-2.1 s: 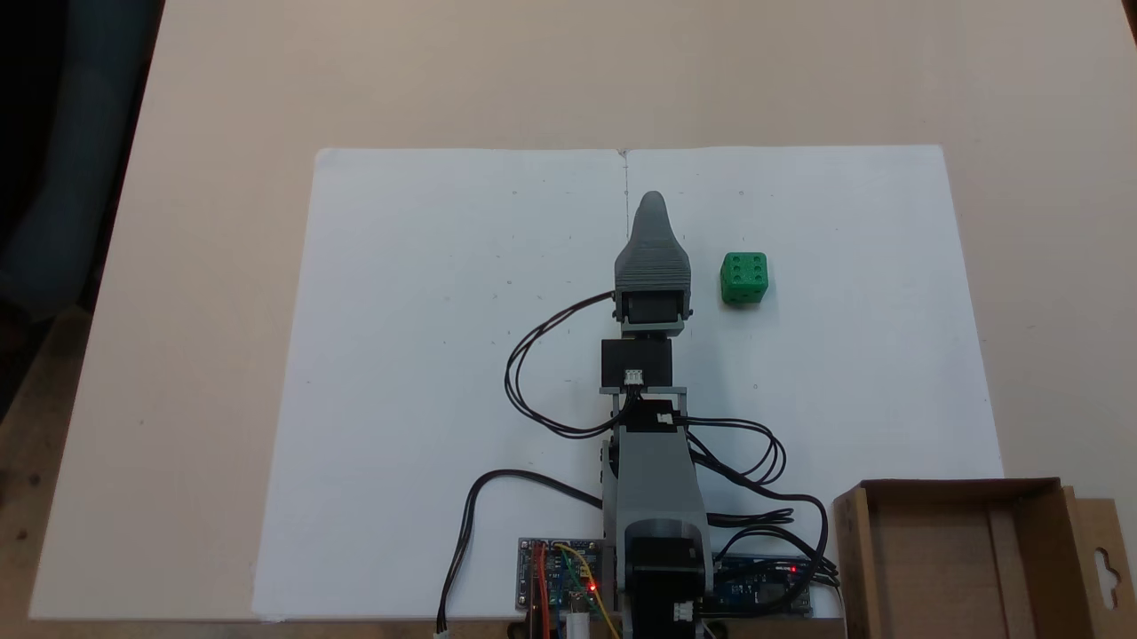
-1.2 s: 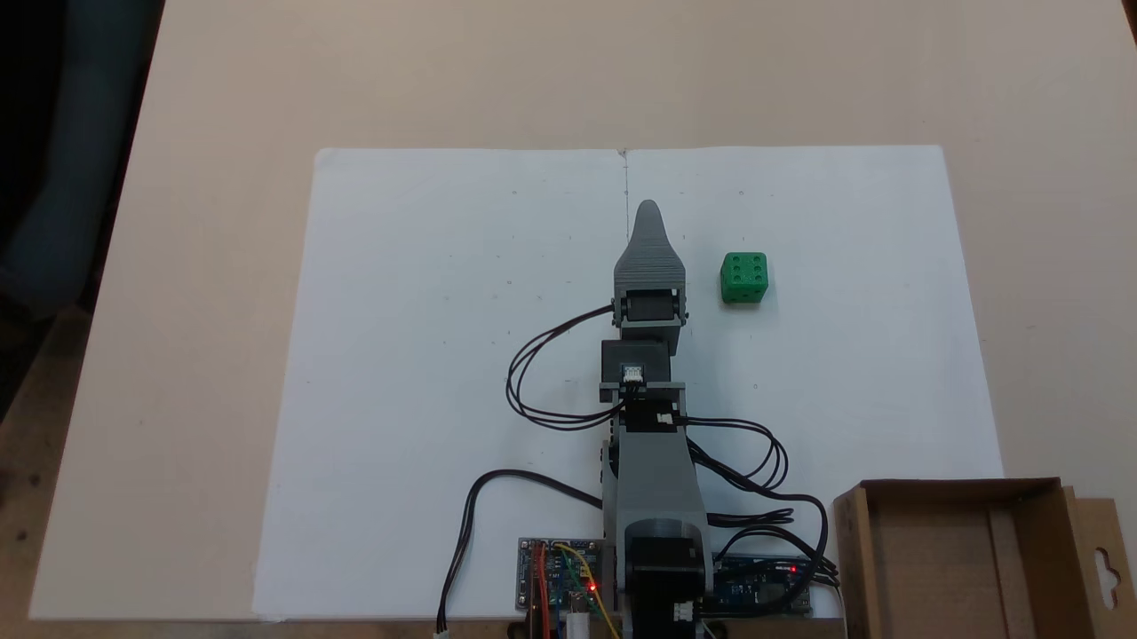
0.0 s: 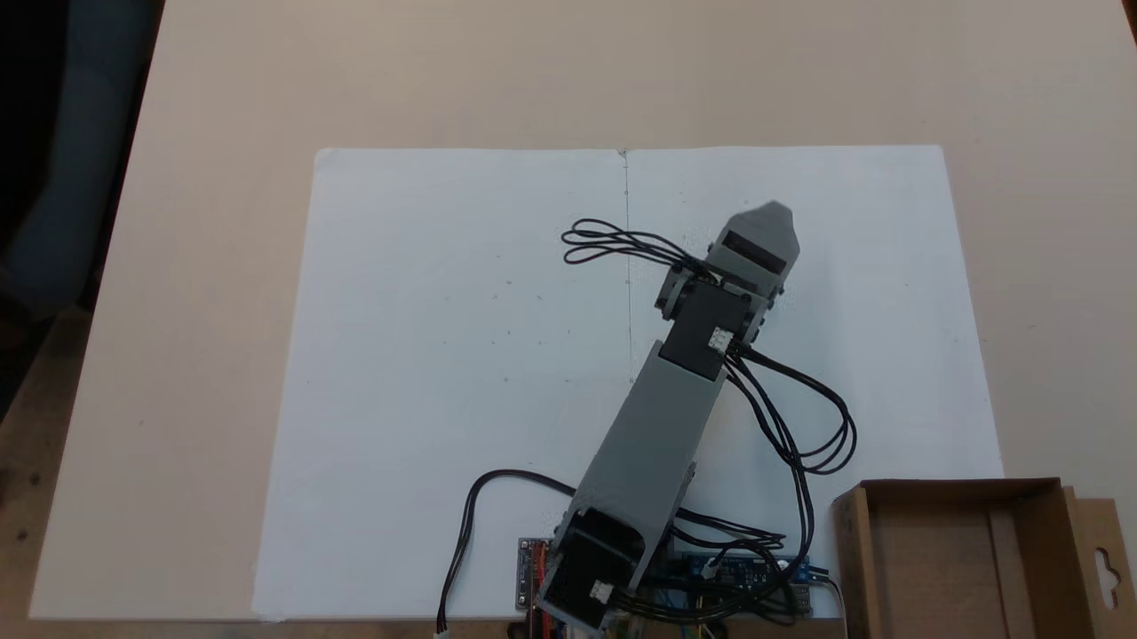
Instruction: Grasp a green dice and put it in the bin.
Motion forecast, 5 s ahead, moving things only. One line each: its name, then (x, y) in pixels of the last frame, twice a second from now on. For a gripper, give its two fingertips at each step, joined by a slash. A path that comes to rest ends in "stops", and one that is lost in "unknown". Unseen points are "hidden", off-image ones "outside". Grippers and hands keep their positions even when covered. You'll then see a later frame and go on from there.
gripper: (794, 99)/(773, 165) (855, 217)/(799, 270) (910, 213)/(842, 246) (930, 202)/(855, 224) (875, 182)/(804, 207) (817, 180)/(763, 228) (807, 152)/(761, 205) (796, 156)/(753, 208) (792, 169)/(744, 213) (814, 165)/(764, 207) (831, 170)/(781, 208)

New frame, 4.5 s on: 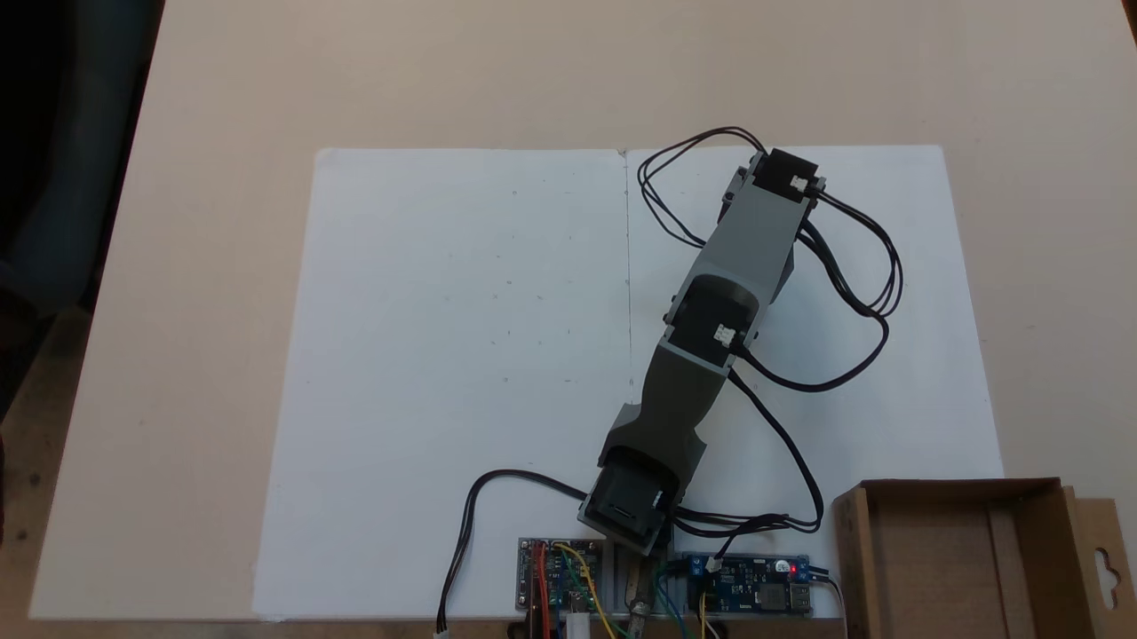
green dice: hidden hidden hidden hidden hidden hidden hidden hidden (1027, 538) (998, 586) (993, 623)
gripper: (814, 165)/(764, 207) (831, 170)/(781, 208) (824, 171)/(778, 207) (818, 176)/(775, 210) (811, 173)/(769, 207) (790, 191)/(767, 211) (877, 137)/(848, 161) (1087, 225)/(1043, 239) outside outside outside

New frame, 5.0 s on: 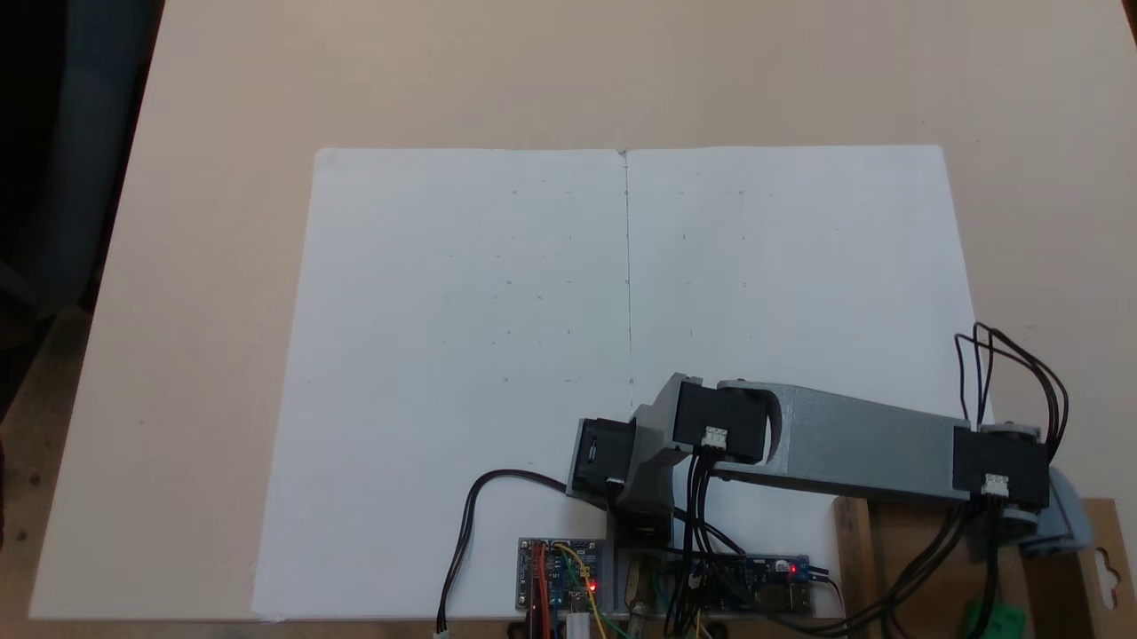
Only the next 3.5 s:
gripper: outside outside (907, 18)/(862, 84) (698, 64)/(681, 118) (662, 142)/(649, 182) (650, 196)/(638, 223) (655, 198)/(642, 209) (661, 212)/(646, 206)

